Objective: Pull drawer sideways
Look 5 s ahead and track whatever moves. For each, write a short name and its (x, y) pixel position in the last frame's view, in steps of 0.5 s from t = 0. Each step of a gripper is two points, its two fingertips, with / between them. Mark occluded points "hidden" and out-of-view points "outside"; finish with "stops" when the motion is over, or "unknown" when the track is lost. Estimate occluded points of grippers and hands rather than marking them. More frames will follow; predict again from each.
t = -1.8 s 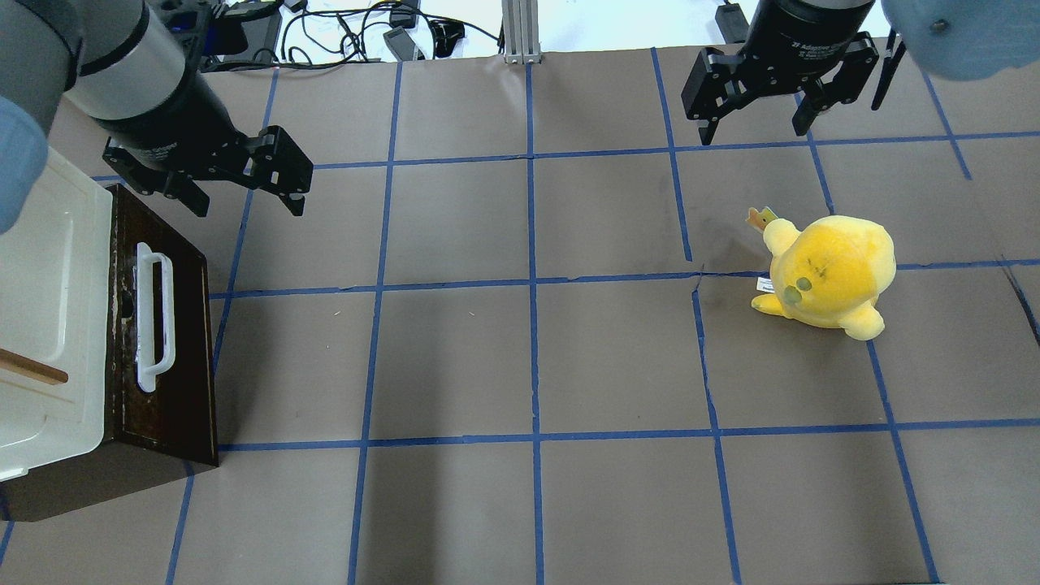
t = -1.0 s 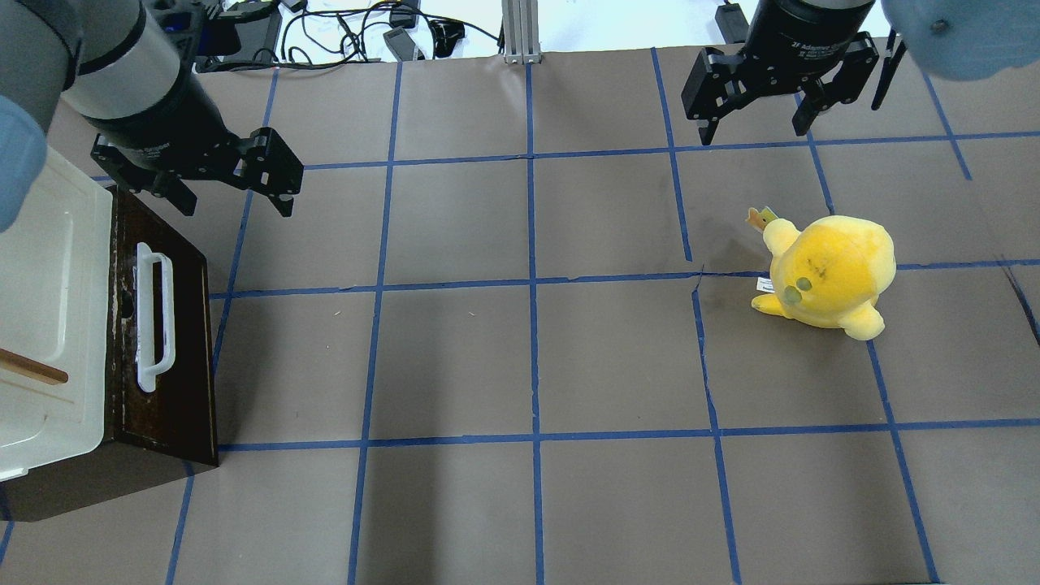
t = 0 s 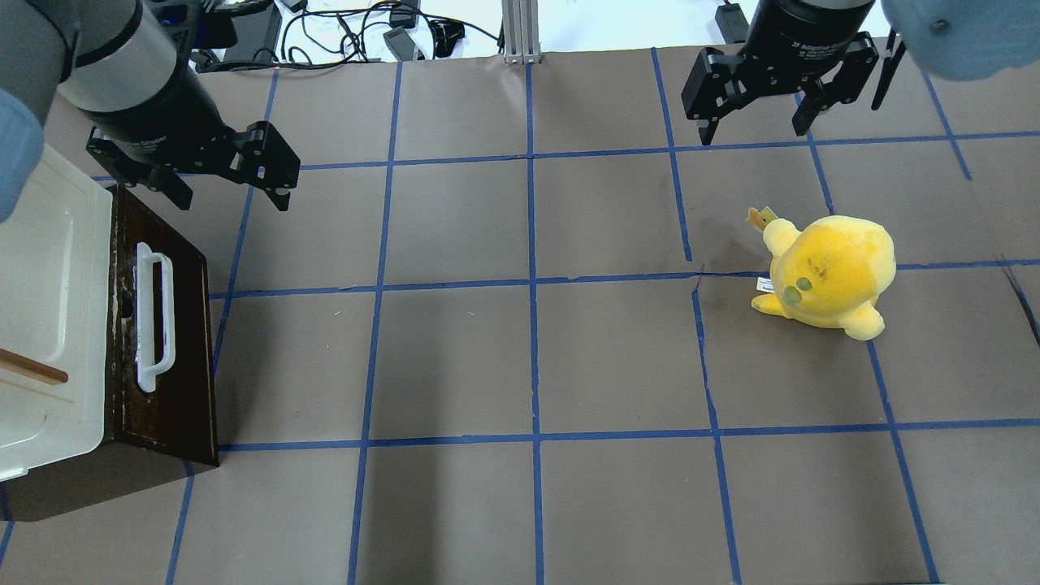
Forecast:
robot's left gripper: (195, 204)/(284, 204) (200, 199)/(286, 196) (186, 223)/(271, 219) (171, 250)/(250, 254) (164, 258)/(235, 268) (163, 271)/(226, 283) (157, 277)/(212, 287) (151, 289)/(205, 296) (160, 305)/(201, 308) (153, 309)/(194, 312) (154, 307)/(186, 310)

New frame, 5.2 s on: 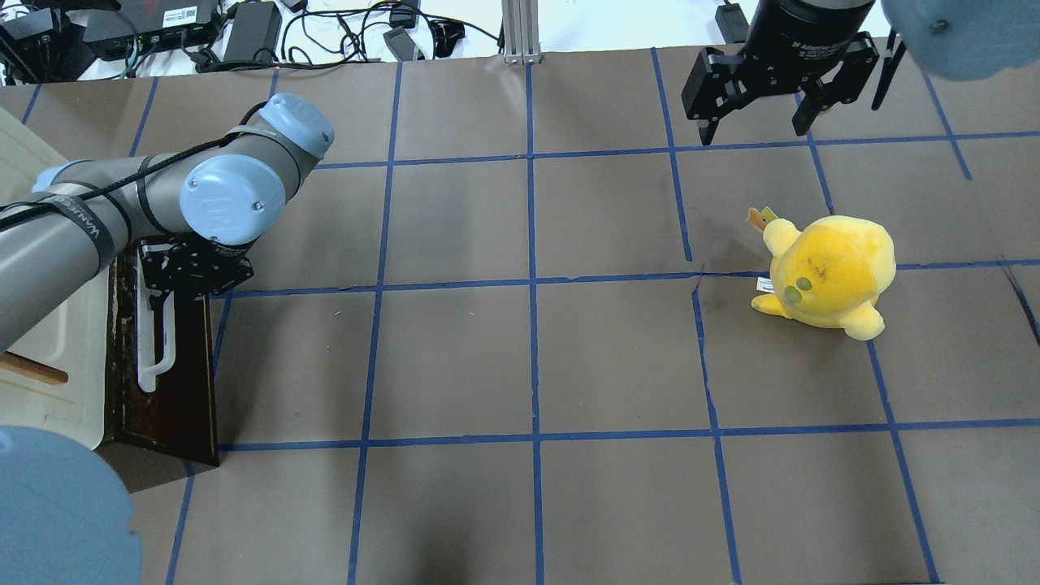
wooden drawer with white handle: (101, 336) (101, 336) (101, 336) (103, 336) (106, 333) (110, 330) (116, 330) stops
robot's left gripper: (154, 308)/(178, 310) (151, 308)/(175, 310) (155, 308)/(169, 309) (156, 305)/(170, 307) (159, 303)/(172, 304) (165, 299)/(178, 300) (172, 298)/(185, 300) (173, 297)/(186, 299) stops

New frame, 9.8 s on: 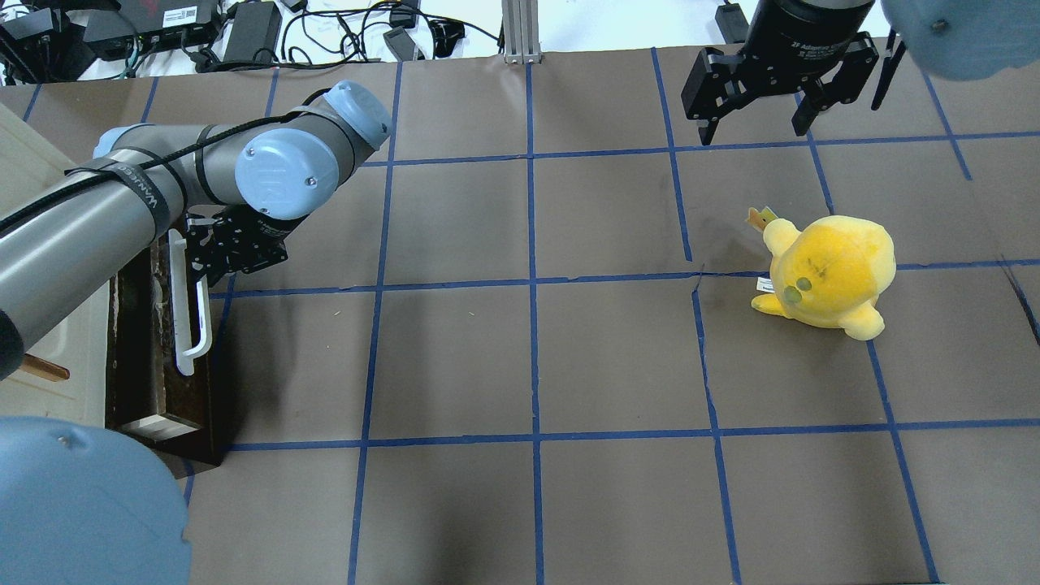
robot's left gripper: (192, 281)/(205, 283) (201, 277)/(213, 280) (211, 277)/(212, 277) (209, 273)/(212, 274) (191, 268)/(228, 277) (191, 272)/(228, 280) (189, 278)/(218, 284) stops

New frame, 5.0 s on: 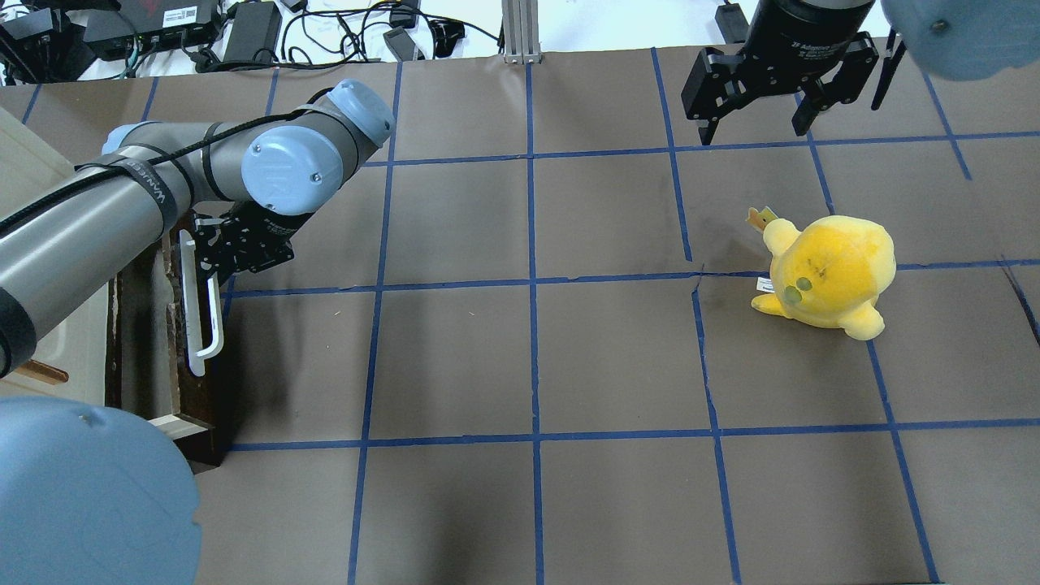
wooden drawer with white handle: (145, 327) (148, 326) (151, 325) (156, 325) (159, 323) (162, 320) (171, 317) (179, 315) (183, 314) stops
robot's left gripper: (201, 281)/(213, 283) (205, 284)/(216, 286) (211, 281)/(222, 283) (217, 279)/(229, 282) (222, 278)/(233, 280) (225, 273)/(236, 275) (236, 268)/(247, 270) (245, 266)/(256, 268) (250, 265)/(261, 267) (255, 263)/(266, 265) (264, 259)/(275, 261)

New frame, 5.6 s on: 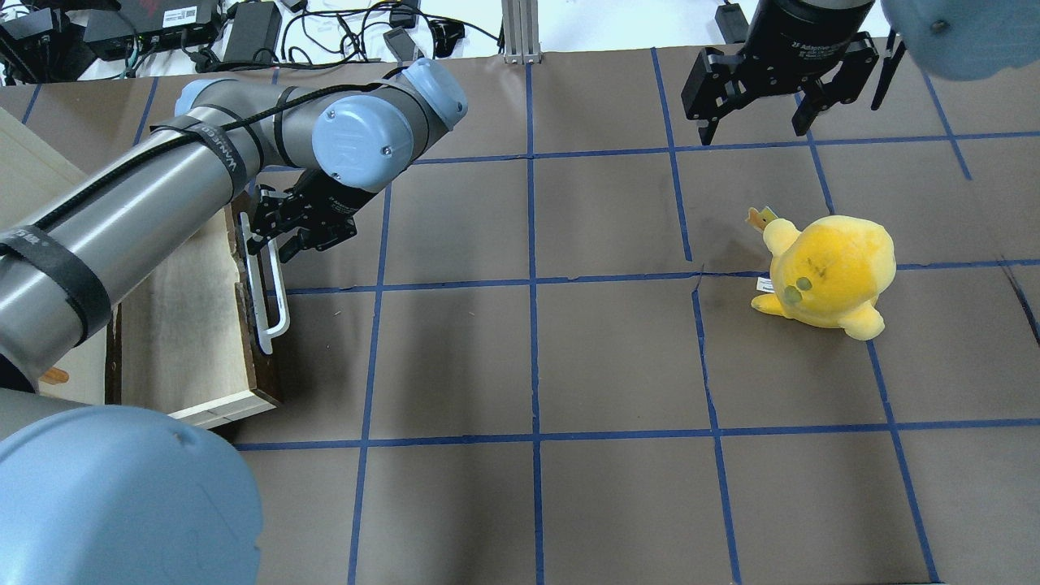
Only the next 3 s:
robot's left gripper: (254, 253)/(274, 258) (228, 214)/(296, 235) (209, 155)/(295, 166) (185, 123)/(278, 123) (195, 151)/(286, 153) (192, 169)/(279, 171) (197, 191)/(284, 190)

